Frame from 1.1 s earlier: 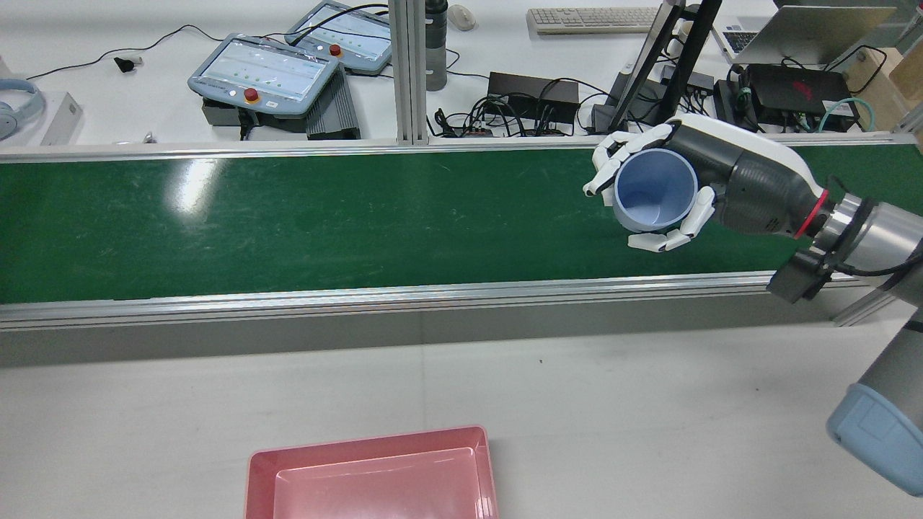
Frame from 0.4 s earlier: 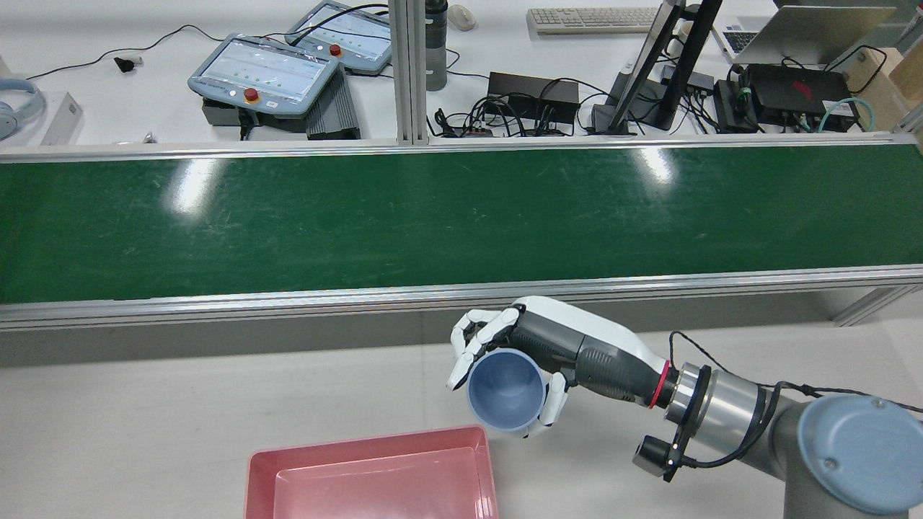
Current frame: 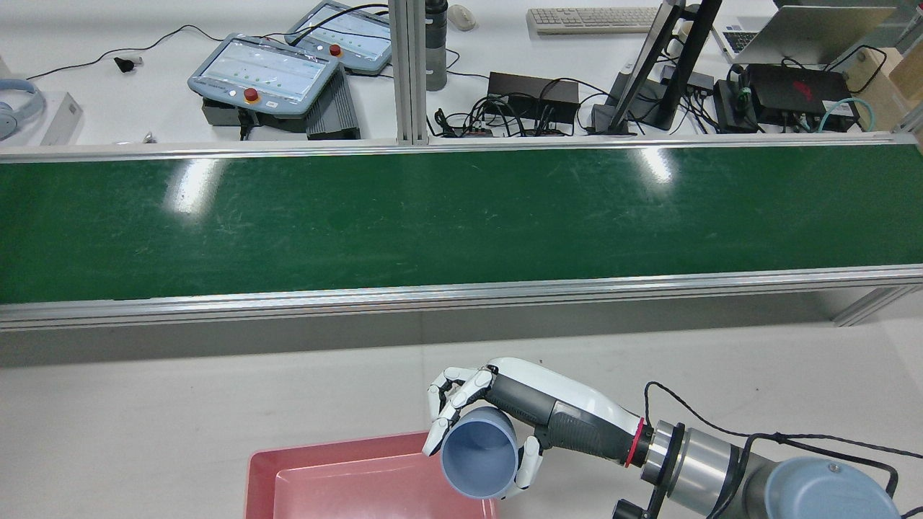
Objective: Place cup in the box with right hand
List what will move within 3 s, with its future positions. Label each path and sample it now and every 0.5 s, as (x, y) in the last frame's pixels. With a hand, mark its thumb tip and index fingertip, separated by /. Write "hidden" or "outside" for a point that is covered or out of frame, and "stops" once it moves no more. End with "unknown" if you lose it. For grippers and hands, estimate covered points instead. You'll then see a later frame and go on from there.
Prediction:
blue cup: (480, 453) (467, 453) (420, 509) hidden hidden hidden hidden
right robot hand: (502, 497)/(425, 453) (490, 495)/(404, 441) (495, 518)/(397, 432) (529, 482)/(437, 394) (610, 356)/(556, 272) (712, 246)/(680, 150) (783, 170)/(764, 66)

